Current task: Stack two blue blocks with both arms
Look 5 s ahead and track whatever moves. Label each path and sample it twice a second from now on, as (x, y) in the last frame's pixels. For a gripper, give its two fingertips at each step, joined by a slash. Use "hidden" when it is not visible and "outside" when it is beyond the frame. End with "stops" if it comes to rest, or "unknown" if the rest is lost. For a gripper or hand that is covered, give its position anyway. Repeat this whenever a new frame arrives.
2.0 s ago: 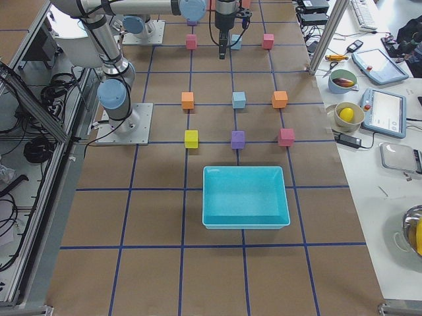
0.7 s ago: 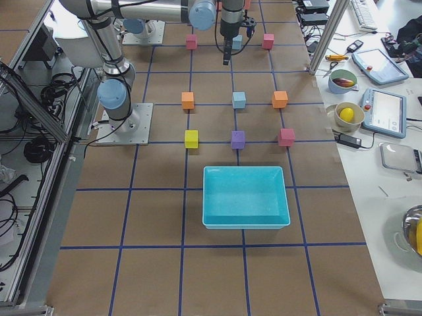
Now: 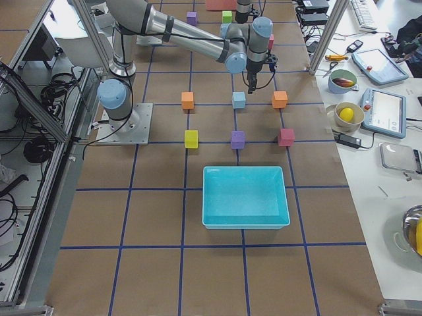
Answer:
light blue block: (239, 100) (239, 100) (239, 100) (245, 96) (259, 85) (264, 76) (264, 70) stops
light blue block: hidden hidden hidden (240, 36) (243, 27) (245, 23) (247, 21) (248, 21) (251, 22) (257, 29) (262, 37)
robot's left gripper: (239, 33)/(238, 41) (237, 36)/(236, 44) (239, 39)/(238, 44) (242, 35)/(241, 39) (245, 26)/(245, 31) (246, 18)/(246, 22) (247, 18)/(248, 23) (248, 19)/(249, 23) (252, 19)/(252, 23) (254, 23)/(255, 27) (260, 30)/(261, 35)
robot's right gripper: (249, 80)/(250, 92) (246, 89)/(247, 101) (238, 93)/(239, 106) (241, 96)/(242, 105) (259, 84)/(260, 92) (269, 72)/(269, 79) (265, 68)/(265, 75) (261, 68)/(261, 74) (263, 66)/(264, 75) (267, 58)/(268, 69) (267, 53)/(265, 66)

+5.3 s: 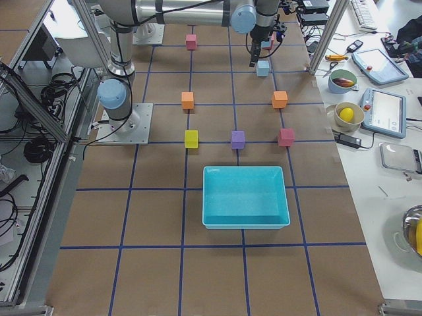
light blue block: (266, 41) (266, 48) (265, 55) (264, 58) stops
robot's left gripper: (265, 36)/(267, 41) (266, 47)/(268, 52) (265, 53)/(267, 58) (265, 55)/(267, 60) (265, 56)/(266, 61) (266, 55)/(269, 62) (266, 50)/(270, 59) (260, 21)/(261, 30) outside outside outside
robot's right gripper: (253, 53)/(252, 66) (238, 59)/(236, 72) (230, 53)/(228, 66) (223, 55)/(222, 67) (222, 53)/(222, 66) (222, 52)/(222, 65) (222, 51)/(223, 64) (223, 51)/(223, 64) (223, 51)/(223, 64) (223, 50)/(223, 63) (222, 47)/(223, 61)

